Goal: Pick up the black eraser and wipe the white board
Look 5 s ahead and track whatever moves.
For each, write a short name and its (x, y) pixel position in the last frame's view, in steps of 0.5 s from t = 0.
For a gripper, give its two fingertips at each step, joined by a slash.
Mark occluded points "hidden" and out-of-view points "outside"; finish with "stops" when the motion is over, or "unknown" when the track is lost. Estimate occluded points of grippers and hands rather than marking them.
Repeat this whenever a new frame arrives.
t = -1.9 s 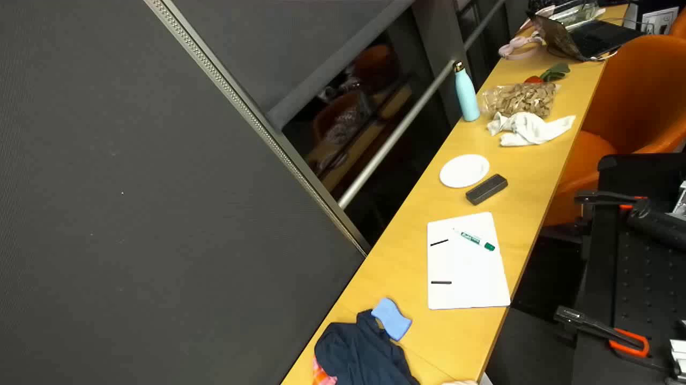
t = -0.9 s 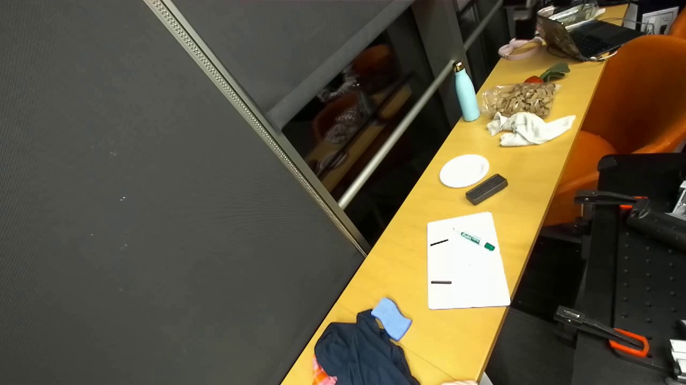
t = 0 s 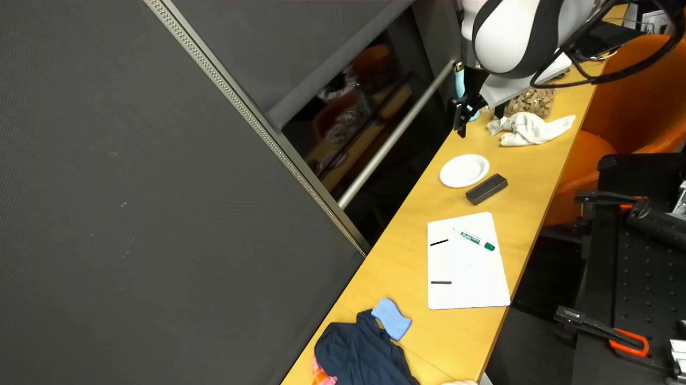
black eraser: (487, 189) (487, 189) (487, 189) (487, 189) (487, 189) (487, 189) (486, 189) (483, 189) (475, 195) (463, 205) (450, 214)
gripper: (497, 116)/(463, 134) (487, 140)/(455, 154) (487, 143)/(456, 154) (484, 144)/(453, 154) (487, 154)/(455, 157) (486, 173)/(457, 172) (493, 184)/(465, 183) (493, 193)/(467, 191) (488, 194)/(471, 193) (472, 194)/(455, 194) (457, 212)/(439, 215)

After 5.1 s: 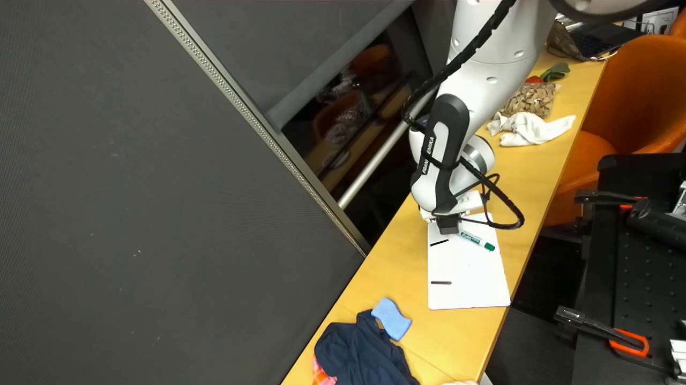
black eraser: (447, 217) (451, 233) (455, 248) (457, 256) (458, 258) (459, 261) (459, 260) (460, 259) (461, 259) (466, 263) (474, 257)
gripper: (459, 220)/(440, 224) (459, 241)/(441, 249) (461, 251)/(448, 264) (464, 252)/(452, 267) (467, 248)/(449, 269) (468, 245)/(450, 267) (466, 244)/(447, 265) (465, 245)/(447, 265) (463, 252)/(452, 265) (467, 255)/(456, 268) (475, 254)/(464, 267)

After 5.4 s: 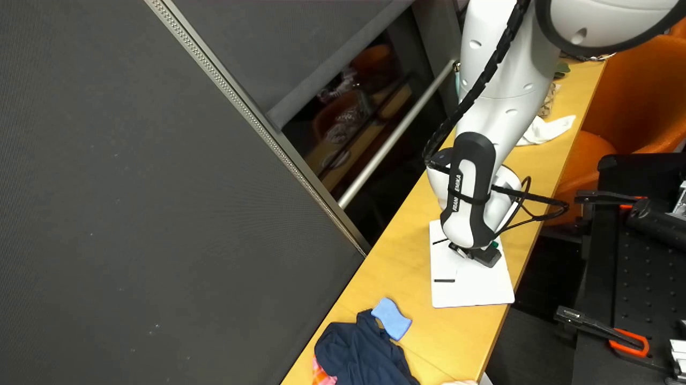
black eraser: (480, 252) (484, 245) (481, 249) (474, 260) (474, 259) (486, 251) (499, 243) (496, 236) (486, 234) (479, 235) (466, 234)
green and white marker: (478, 236) (482, 230) (479, 234) (475, 238) hidden hidden hidden hidden (487, 213) stops
gripper: (481, 244)/(471, 258) (486, 236)/(476, 249) (482, 240)/(472, 253) (473, 252)/(465, 266) (472, 252)/(463, 266) (480, 240)/(471, 254) (499, 234)/(489, 249) (499, 227)/(488, 240) (488, 229)/(476, 240) (484, 229)/(472, 239) (470, 226)/(458, 237)

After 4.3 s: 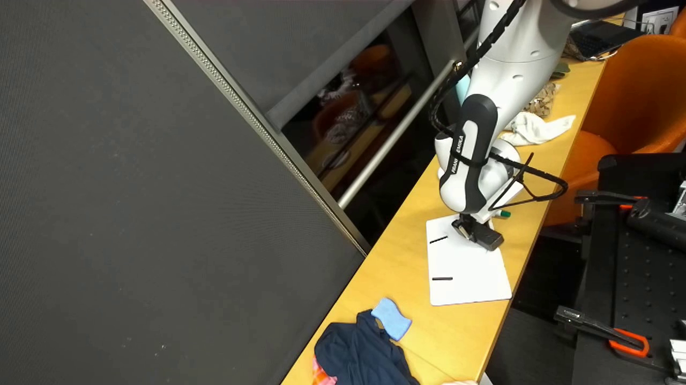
black eraser: (483, 235) (470, 234) (461, 236) (463, 244) (469, 249) (473, 249) (482, 253) (489, 257) stops
small whiteboard: (466, 259) (466, 259) (464, 262) (467, 271) stops
gripper: (486, 230)/(475, 240) (475, 226)/(463, 237) (463, 230)/(452, 241) (464, 239)/(453, 250) (472, 241)/(461, 254) (472, 240)/(461, 252) (481, 237)/(469, 250) (488, 250)/(477, 264) (491, 255)/(480, 269) (491, 248)/(480, 261) (493, 242)/(482, 256)

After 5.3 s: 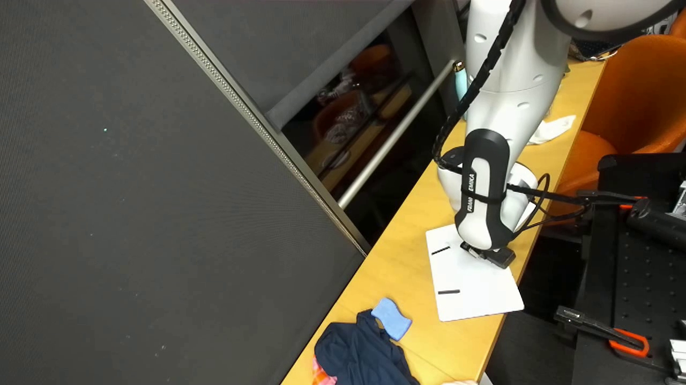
black eraser: (494, 253) (484, 253) (478, 248) (478, 251) (478, 253) (478, 252) (477, 251) (472, 233) (482, 213) (501, 198) (511, 200)
gripper: (495, 244)/(484, 257) (485, 244)/(473, 257) (479, 240)/(468, 252) (483, 239)/(471, 252) (480, 243)/(468, 256) (477, 248)/(466, 261) (478, 242)/(466, 255) (475, 229)/(463, 241) (482, 192)/(469, 202) (506, 186)/(492, 197) (518, 195)/(503, 207)

